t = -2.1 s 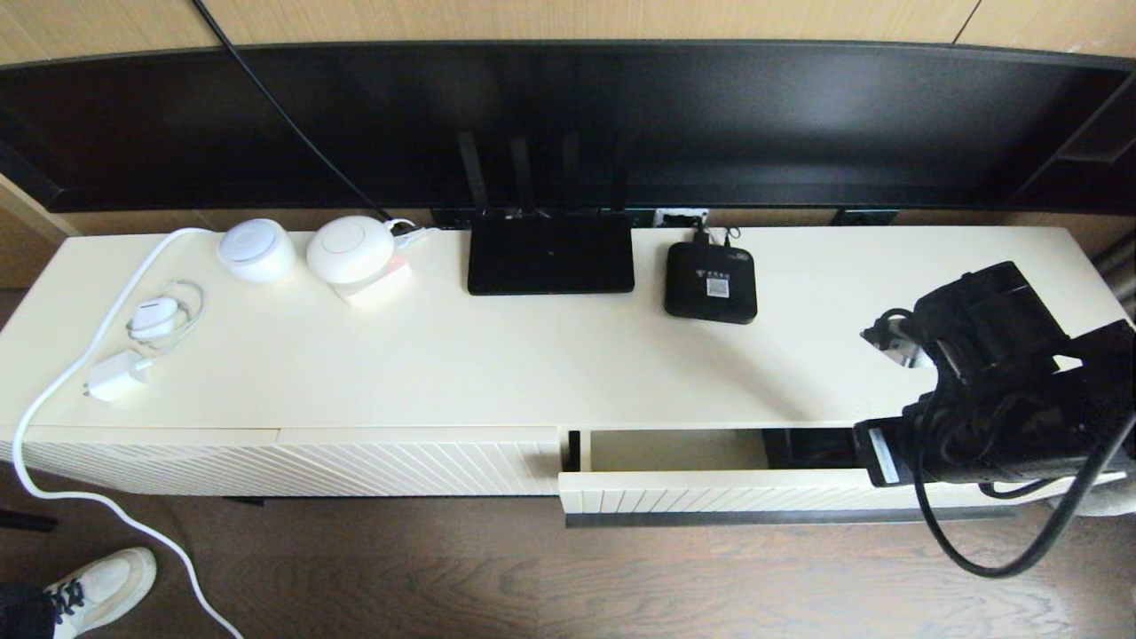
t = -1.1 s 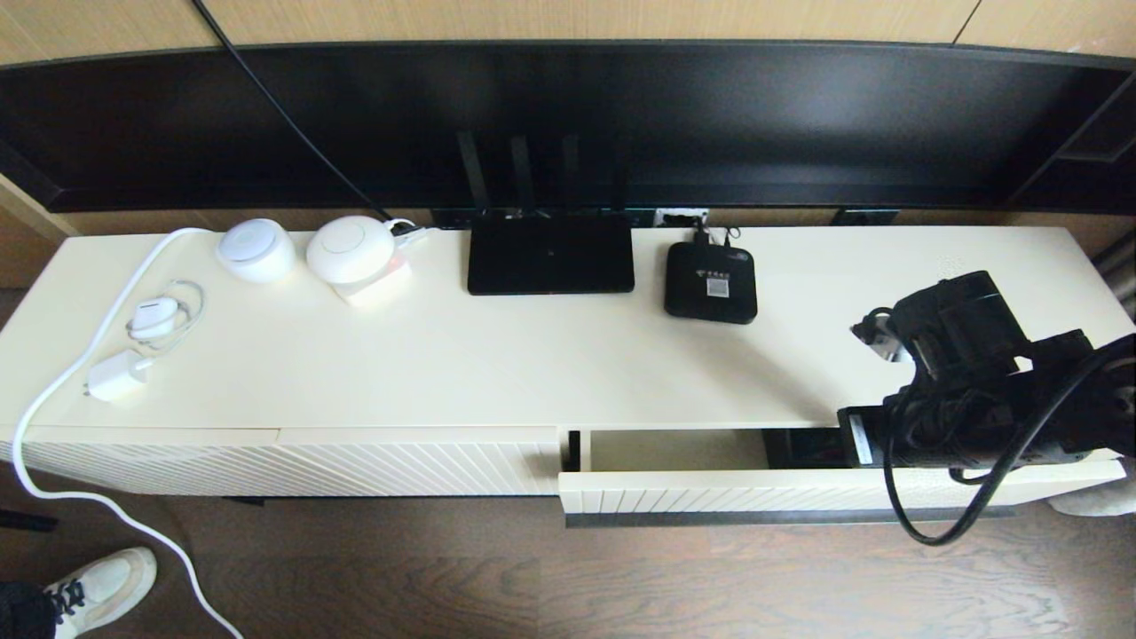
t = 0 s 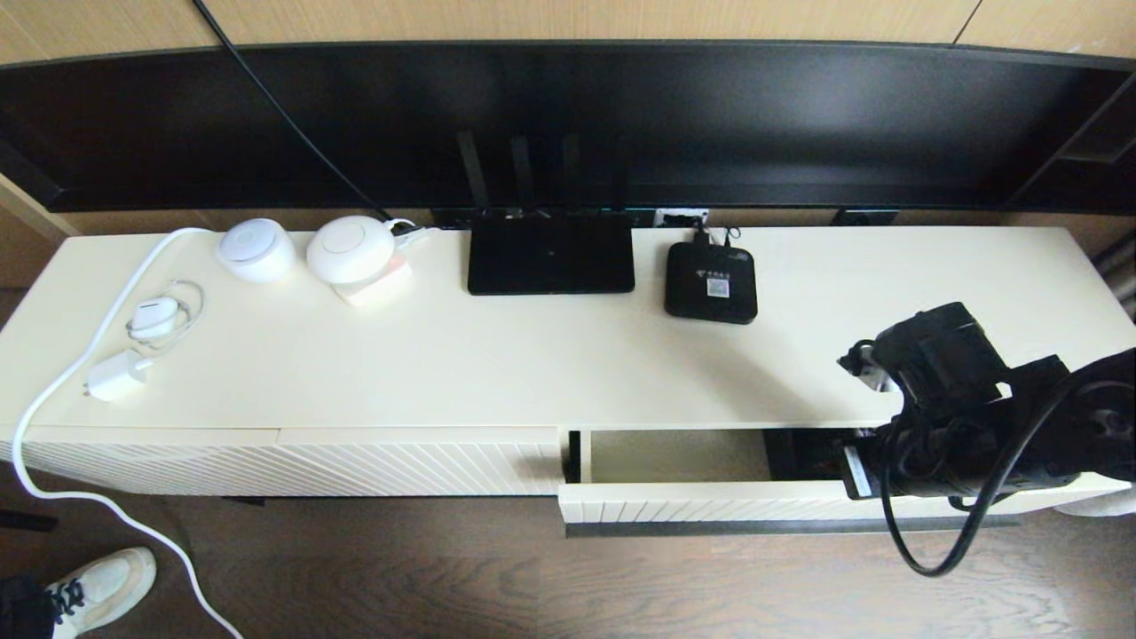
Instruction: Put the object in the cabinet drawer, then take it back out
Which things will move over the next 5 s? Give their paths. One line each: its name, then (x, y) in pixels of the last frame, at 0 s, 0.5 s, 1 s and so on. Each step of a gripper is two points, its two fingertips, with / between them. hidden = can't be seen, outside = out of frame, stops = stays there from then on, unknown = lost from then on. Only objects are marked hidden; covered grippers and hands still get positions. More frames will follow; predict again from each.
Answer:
cream cabinet drawer: (809, 435) (819, 466) (826, 490) (832, 508) (836, 525) stops
black compartment organizer box: (843, 431) (852, 463) (858, 487) (864, 504) (868, 520) stops
robot's right gripper: (850, 475)/(852, 475) (863, 519)/(865, 518) (881, 570)/(883, 569) (888, 596)/(890, 595) (905, 612)/(907, 611) (913, 531)/(915, 530) (908, 554)/(951, 558) (873, 563)/(952, 565) (867, 549)/(954, 546) (858, 564)/(948, 558) (848, 570)/(937, 564)

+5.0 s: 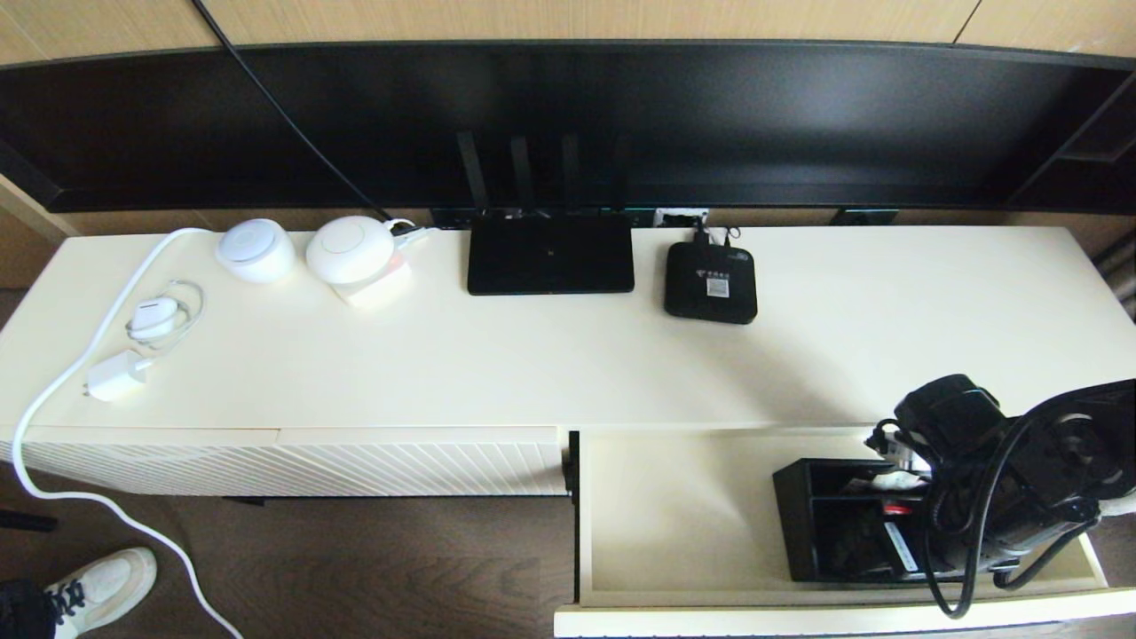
black compartment organizer box: (868, 520) (867, 522) (866, 526) (866, 527) (869, 524) (881, 520) (887, 520) (892, 520) (897, 518) (900, 501) (917, 502)
robot's right gripper: (848, 570)/(937, 564) (842, 571)/(930, 564) (850, 574)/(917, 569) (882, 570)/(885, 570) (885, 564)/(889, 564) (901, 562)/(904, 562) (912, 564)/(916, 564) (912, 535)/(916, 535) (914, 528)/(917, 527) (916, 506)/(920, 506) (933, 496)/(937, 496)

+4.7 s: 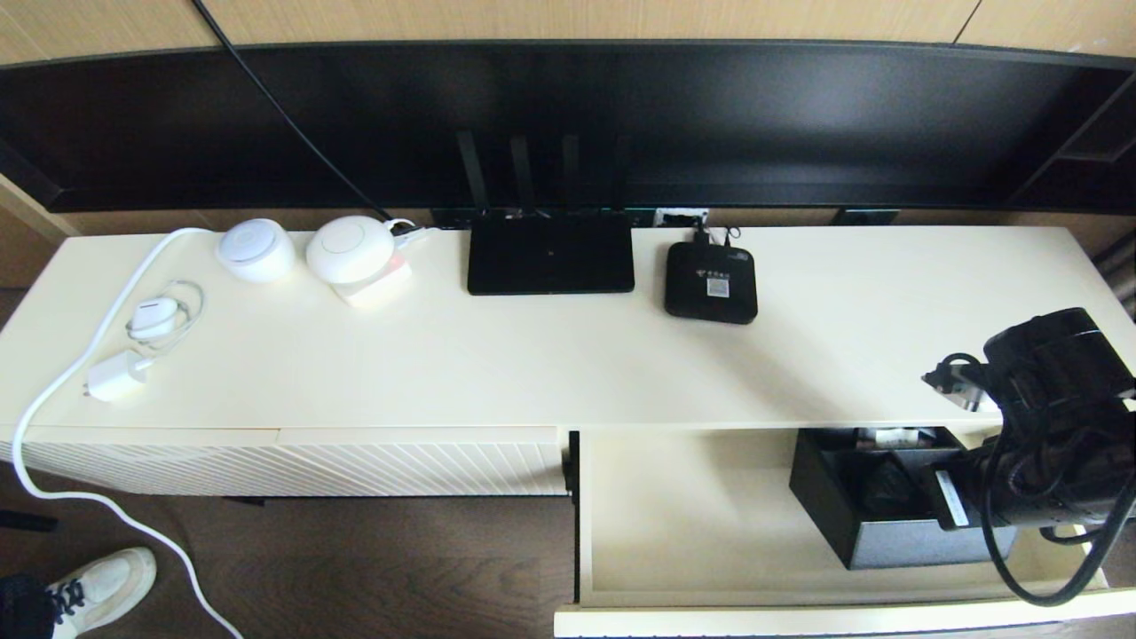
black compartment organizer box: (902, 495) (925, 505) (957, 518) (988, 532) (1009, 524) (1025, 497) (985, 415) (951, 348) (939, 343) (931, 337) (928, 321)
robot's right gripper: (921, 502)/(925, 501) (943, 501)/(947, 501) (979, 518)/(983, 517) (1019, 533)/(1024, 532) (1054, 526)/(1059, 525) (1081, 500)/(1085, 499) (1042, 410)/(1046, 410) (981, 339)/(986, 339) (957, 353)/(960, 353) (942, 334)/(946, 334) (947, 290)/(951, 290)

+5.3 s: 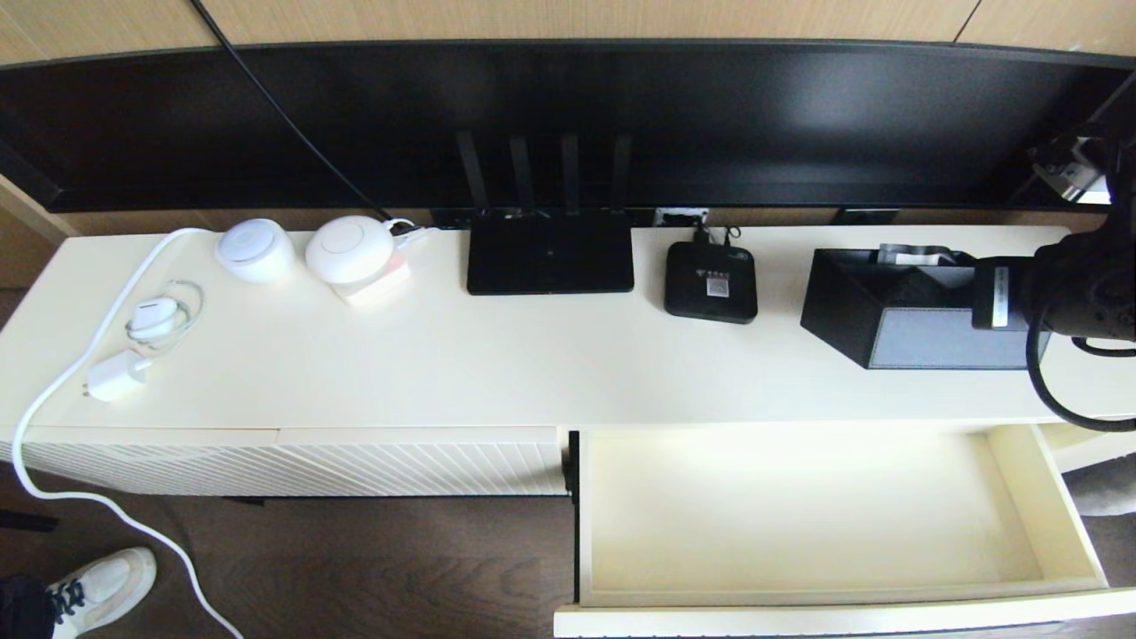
black compartment organizer box: (927, 311) (919, 315) (909, 376) (909, 376) (909, 376) (909, 376) (906, 376) (901, 370) (907, 362) stops
robot's right gripper: (949, 293)/(953, 293) (939, 299)/(943, 299) (918, 314)/(959, 315) (915, 297)/(995, 298) (908, 376)/(970, 371) (928, 379)/(930, 379) (911, 390)/(913, 389) (906, 377)/(908, 376) (935, 357)/(937, 356) (942, 351)/(944, 350) (932, 360)/(957, 356)

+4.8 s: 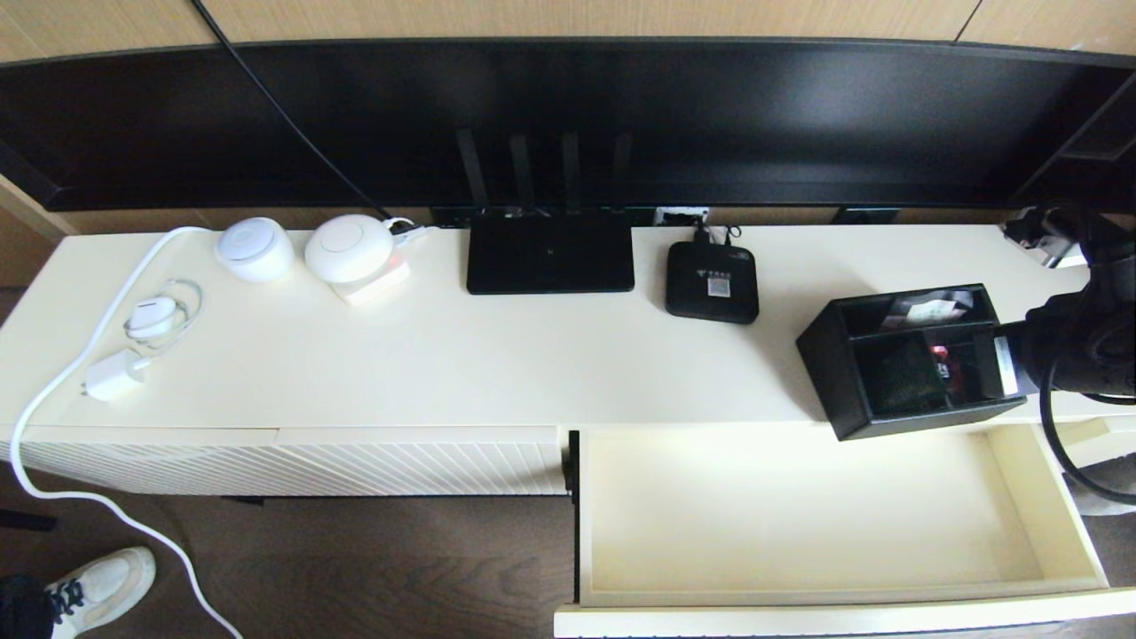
black compartment organizer box: (909, 360) (909, 360) (904, 354) (898, 346) (893, 339) stops
robot's right gripper: (946, 352)/(948, 351) (909, 370)/(965, 360) (878, 371)/(955, 360) (854, 351)/(936, 346) (842, 334)/(925, 331) (852, 338)/(937, 329) (889, 339)/(957, 328) (953, 338)/(956, 338) (956, 466)/(958, 464) outside outside

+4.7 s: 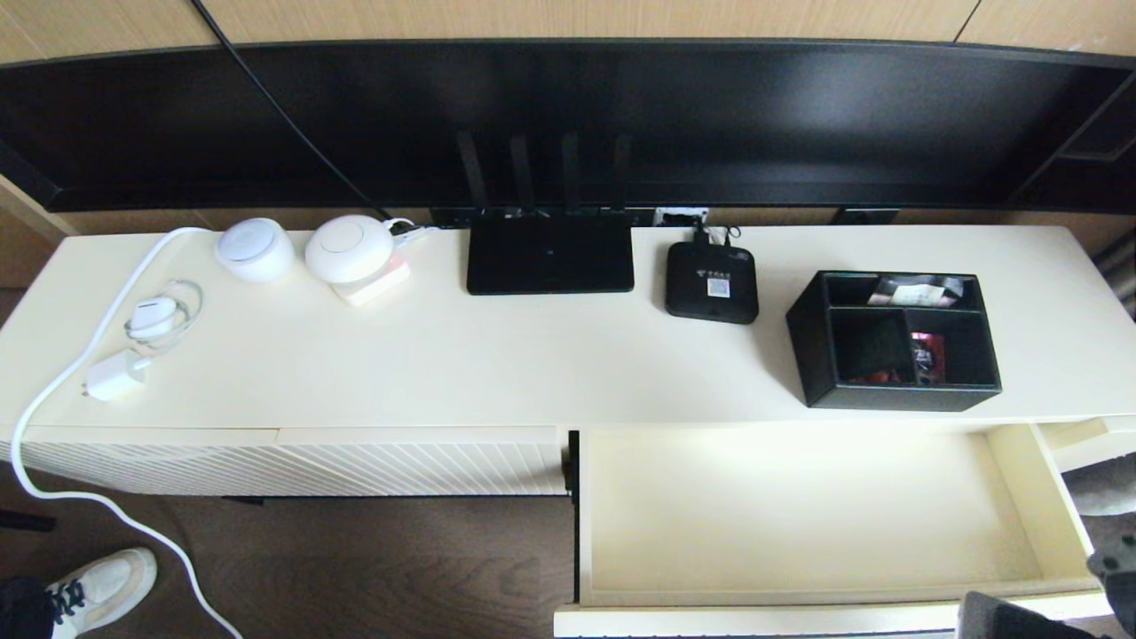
cream cabinet drawer: (836, 525) (830, 505) (824, 484) (818, 462) (806, 425) (800, 403) (799, 399) stops
robot's right gripper: outside outside (904, 629)/(905, 627) (877, 543)/(879, 542) (857, 476)/(859, 475) (852, 442)/(854, 442) (863, 445)/(864, 443) (891, 512)/(893, 511) (858, 476)/(859, 475) (850, 458)/(851, 457) (852, 447)/(853, 446)

